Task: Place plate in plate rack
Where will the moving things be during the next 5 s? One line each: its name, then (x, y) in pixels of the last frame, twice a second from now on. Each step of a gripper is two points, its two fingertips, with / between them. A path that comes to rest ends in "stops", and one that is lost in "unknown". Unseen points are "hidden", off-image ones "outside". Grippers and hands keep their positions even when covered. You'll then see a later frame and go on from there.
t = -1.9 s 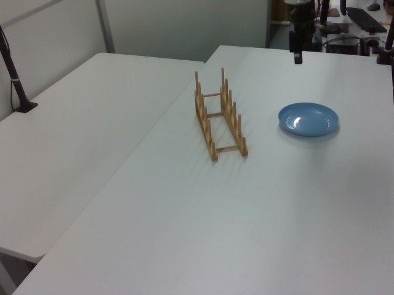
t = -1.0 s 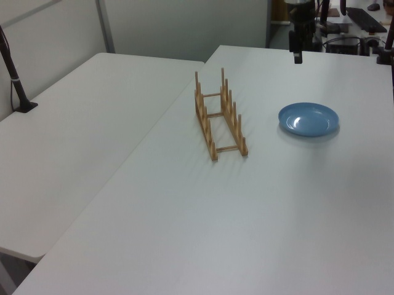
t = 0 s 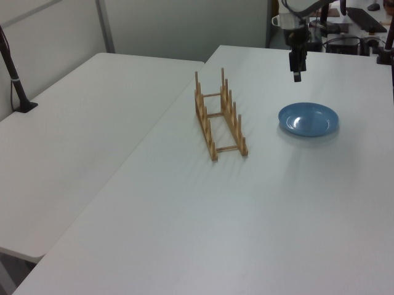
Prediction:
blue plate: (308, 119) (308, 119) (308, 119) (308, 119) (309, 120) (299, 122) (295, 122) (299, 92) (278, 55) (246, 55) (227, 67)
gripper: (304, 72)/(299, 81) (308, 89)/(305, 97) (306, 95)/(302, 101) (301, 99)/(299, 105) (299, 105)/(297, 109) (296, 109)/(296, 110) (296, 108)/(296, 109) (299, 81)/(299, 81) (277, 19)/(277, 20) (247, 21)/(246, 22) (230, 34)/(230, 35)

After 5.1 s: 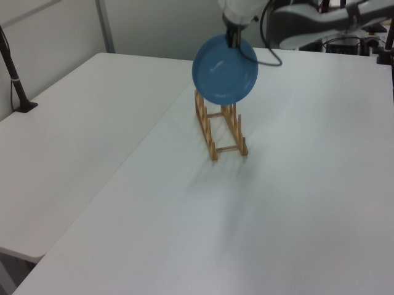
blue plate: (225, 69) (220, 86) (220, 103) (222, 115) (223, 120) (223, 122) (226, 123) (227, 123) (227, 127) (228, 132) (225, 123)
gripper: (228, 37)/(228, 38) (220, 54)/(220, 55) (220, 71)/(220, 73) (222, 83)/(222, 85) (223, 90)/(223, 92) (225, 91)/(225, 92) (227, 90)/(227, 102) (230, 89)/(227, 118) (233, 96)/(225, 123) (235, 97)/(225, 122) (236, 85)/(227, 109)

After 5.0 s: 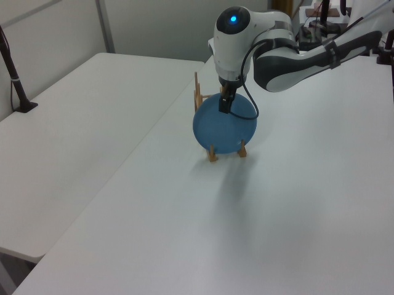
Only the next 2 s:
gripper: (236, 85)/(227, 109) (237, 78)/(225, 100) (244, 90)/(228, 106) (266, 77)/(254, 90) (299, 48)/(287, 57)

